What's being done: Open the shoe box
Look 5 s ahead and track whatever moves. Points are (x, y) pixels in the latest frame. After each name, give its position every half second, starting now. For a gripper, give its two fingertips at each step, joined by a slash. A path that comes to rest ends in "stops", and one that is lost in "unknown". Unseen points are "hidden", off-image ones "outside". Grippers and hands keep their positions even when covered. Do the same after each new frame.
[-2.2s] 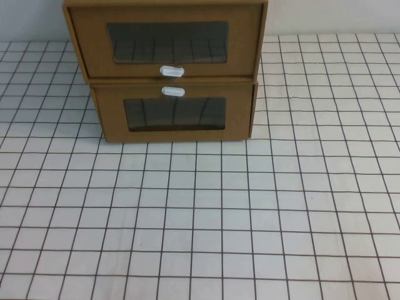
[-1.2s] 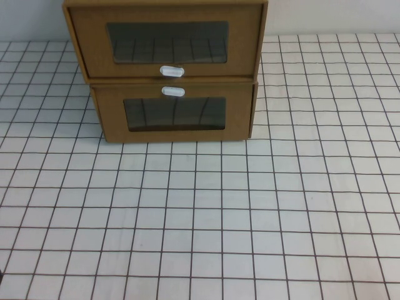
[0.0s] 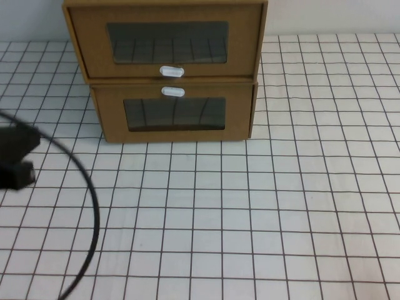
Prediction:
brown cardboard shoe box drawer: (169, 43) (169, 43) (169, 43) (169, 43) (169, 43) (169, 43) (169, 43) (169, 44) (170, 44) (170, 47) (171, 51)
left gripper: (36, 130)/(39, 139) outside outside outside outside outside outside outside outside outside (127, 3)/(135, 4)
right gripper: outside outside outside outside outside (348, 175)/(348, 163) (268, 174)/(275, 149) (196, 153)/(207, 122) (175, 129)/(183, 102) (170, 110)/(175, 86) (170, 97)/(174, 74)

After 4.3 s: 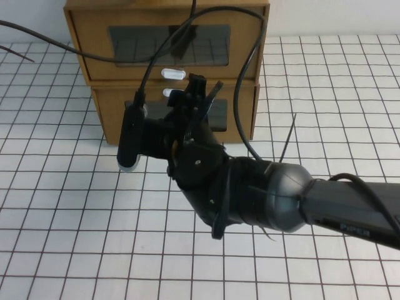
brown cardboard shoe box drawer: (170, 45) (171, 50) (171, 51) (171, 51) (170, 50) (169, 50) (169, 49) (169, 51) (167, 56) (165, 65) (164, 78)
right gripper: (170, 117)/(175, 93) (169, 100)/(174, 76) (170, 96)/(175, 75) (171, 92)/(175, 76) (171, 88)/(174, 75) (170, 84)/(173, 74) (170, 81)/(173, 73) (169, 83)/(172, 75) (167, 90)/(169, 82) (166, 112)/(168, 104) (166, 141)/(169, 132)

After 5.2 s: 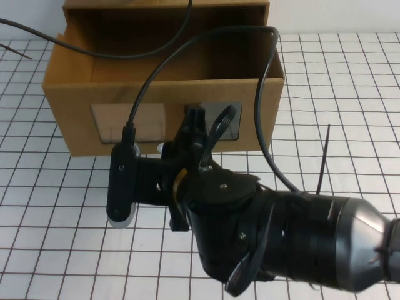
brown cardboard shoe box drawer: (164, 82) (162, 93) (159, 96) stops
right gripper: (166, 152)/(169, 144) (165, 173)/(168, 164) (173, 176)/(178, 150) (218, 141)/(224, 109) (261, 116)/(266, 81) outside outside outside outside outside outside

